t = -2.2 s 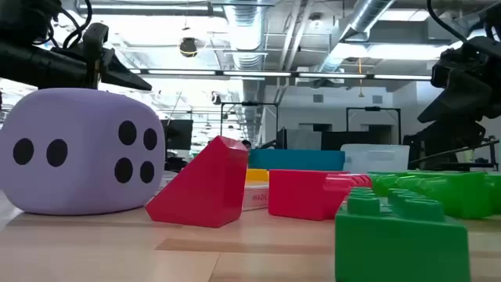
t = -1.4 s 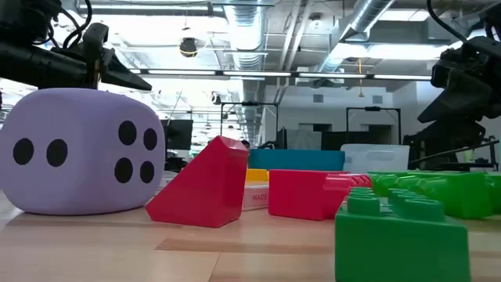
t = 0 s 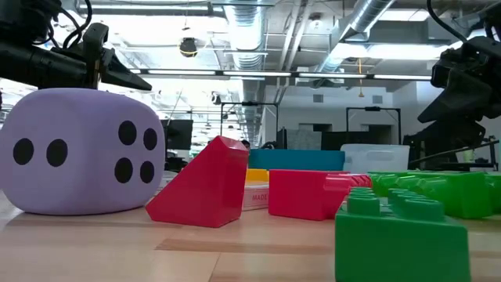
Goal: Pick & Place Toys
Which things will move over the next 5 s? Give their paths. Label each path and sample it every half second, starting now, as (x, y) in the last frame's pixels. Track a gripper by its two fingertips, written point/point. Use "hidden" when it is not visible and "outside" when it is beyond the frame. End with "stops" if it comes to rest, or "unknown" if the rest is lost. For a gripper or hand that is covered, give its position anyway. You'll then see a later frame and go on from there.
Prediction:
robot's left gripper: (146, 108)/(152, 89) (146, 108)/(152, 89) (146, 108)/(152, 89) (146, 108)/(152, 89) (146, 108)/(152, 89) (151, 88)/(155, 66) (151, 85)/(155, 63) (154, 76)/(153, 53) (117, 94)/(93, 66) (118, 131)/(93, 114) (129, 72)/(101, 44)
robot's right gripper: (419, 123)/(418, 139) (419, 123)/(418, 138) (419, 123)/(418, 138) (419, 123)/(418, 139) (419, 123)/(418, 139) (419, 123)/(418, 138) (400, 78)/(396, 98) (390, 62)/(387, 82) (389, 57)/(386, 76) (385, 63)/(385, 78) (385, 62)/(385, 78)

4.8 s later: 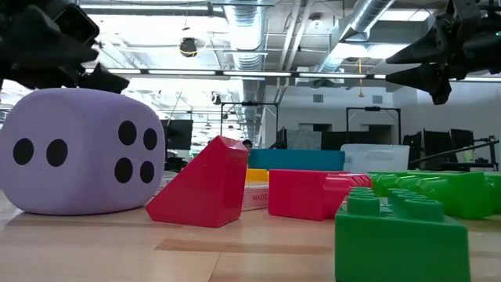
robot's left gripper: (127, 83)/(98, 57) (130, 67)/(102, 37) (130, 67)/(102, 36) (130, 68)/(103, 35) (135, 58)/(112, 23) (139, 49)/(116, 13) (141, 30)/outside (141, 29)/outside (141, 29)/outside (141, 28)/outside (141, 24)/outside
robot's right gripper: (385, 62)/(385, 78) (387, 62)/(385, 79) (419, 73)/(401, 89) (478, 67)/(437, 88) outside outside/(488, 82) outside outside/(447, 113) outside/(498, 149) outside outside

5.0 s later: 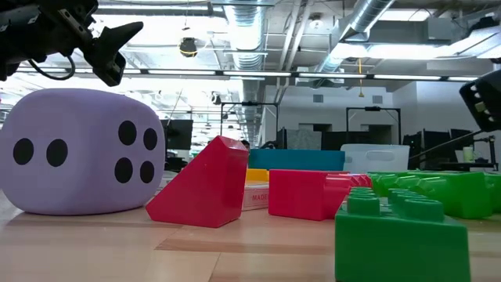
robot's right gripper: outside outside outside/(490, 109) outside/(492, 59) outside outside outside outside outside outside outside

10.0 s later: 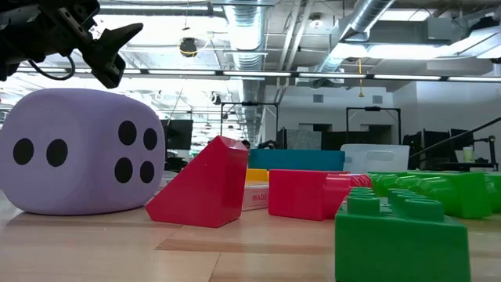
green foam die: hidden hidden hidden hidden hidden (425, 71) (332, 46) (292, 42) (286, 51) (281, 60) (278, 65)
light green toy brick: (432, 193) (432, 193) (432, 193) (432, 193) (425, 193) (413, 193) stops
robot's left gripper: (141, 25)/outside (141, 25)/outside (141, 25)/outside (141, 25)/outside (141, 25)/outside (141, 25)/outside (141, 25)/outside (149, 33)/outside (154, 35)/(151, 13) (155, 32)/(165, 21) (156, 29)/(170, 24)
robot's right gripper: outside outside outside outside outside outside/(354, 43) (301, 10)/(297, 31) (273, 54)/(281, 65) (271, 73)/(282, 80) (271, 67)/(282, 75) (268, 63)/(279, 73)

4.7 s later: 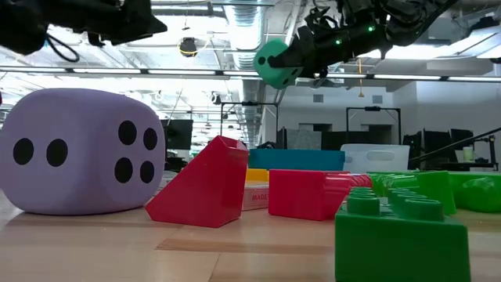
green foam die: (279, 64) (277, 65) (276, 66) (273, 71) (268, 78) (267, 76) (267, 76) (267, 70) (272, 77) (279, 92) (295, 105)
robot's left gripper: (154, 32)/(167, 27) (157, 30)/(170, 25) (164, 22)/(176, 16) (165, 24)/(177, 19) (168, 20)/(179, 14) (173, 20)/(183, 14) outside outside outside outside outside
robot's right gripper: (269, 65)/(280, 73) (268, 64)/(278, 74) (269, 71)/(279, 80) (267, 63)/(276, 72) (260, 81)/(271, 88) (259, 79)/(270, 86) (259, 78)/(270, 86) (259, 76)/(270, 84) (260, 68)/(271, 79) (251, 86)/(265, 91) (289, 113)/(306, 107)

